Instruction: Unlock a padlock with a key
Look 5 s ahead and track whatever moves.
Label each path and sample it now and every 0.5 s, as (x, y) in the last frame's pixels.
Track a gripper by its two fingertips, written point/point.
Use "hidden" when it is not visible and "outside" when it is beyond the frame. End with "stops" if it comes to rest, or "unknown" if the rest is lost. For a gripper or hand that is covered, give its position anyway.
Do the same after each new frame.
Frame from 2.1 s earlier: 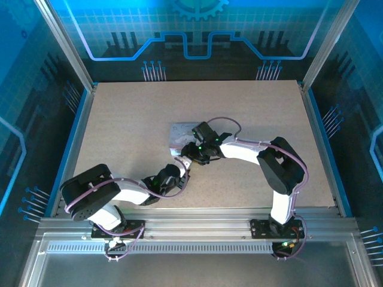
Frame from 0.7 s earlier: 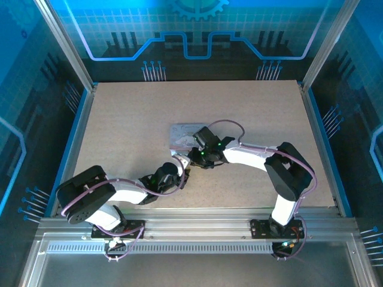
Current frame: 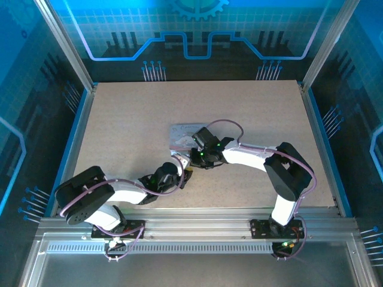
small padlock with key: hidden (191, 155) (197, 155) stops
robot's left gripper: (186, 165)/(190, 168) (183, 161)/(192, 168) (174, 163)/(184, 169) (172, 165)/(182, 170) (172, 166)/(181, 170) (173, 167)/(181, 171) (173, 167)/(181, 171) stops
robot's right gripper: (191, 163)/(191, 163) (195, 161)/(195, 161) (201, 158)/(201, 158) (201, 159)/(201, 159) (201, 161)/(201, 161) (201, 161)/(201, 161) (202, 160)/(202, 160) (201, 158)/(201, 158) stops

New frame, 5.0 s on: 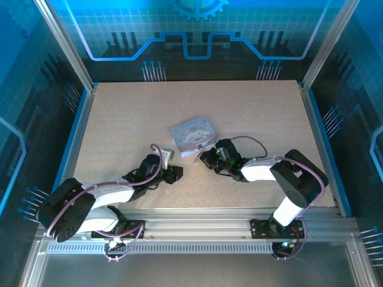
small padlock with key: (198, 156) (199, 154) (198, 151) (197, 148) (200, 149) (213, 143) (202, 151) (177, 162) (156, 167) (163, 166) (163, 166)
robot's left gripper: (174, 165)/(182, 168) (174, 165)/(181, 167) (173, 165)/(181, 167) (173, 163)/(181, 166) (172, 164)/(180, 167) (171, 164)/(179, 167) (155, 151)/(167, 153) (129, 153)/(149, 148) (127, 155)/(147, 150) (127, 156)/(147, 151) (125, 147)/(146, 144)
robot's right gripper: (201, 157)/(201, 157) (201, 155)/(201, 155) (208, 153)/(208, 153) (202, 155)/(202, 155) (197, 149)/(197, 149) (212, 144)/(212, 144) (210, 149)/(210, 149) (165, 168)/(165, 168) (156, 167)/(156, 167) (162, 165)/(172, 165) (195, 141)/(216, 138)

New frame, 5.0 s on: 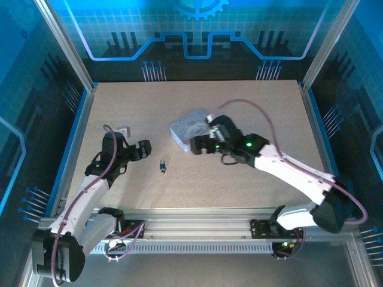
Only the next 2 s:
robot's left gripper: (125, 147)/(146, 144) (118, 143)/(140, 143) (118, 139)/(140, 139) (119, 136)/(140, 135) (123, 131)/(143, 131)
robot's right gripper: (194, 141)/(215, 138) (248, 146)/(271, 147) (258, 140)/(280, 142) (253, 137)/(273, 138) (251, 133)/(272, 133)

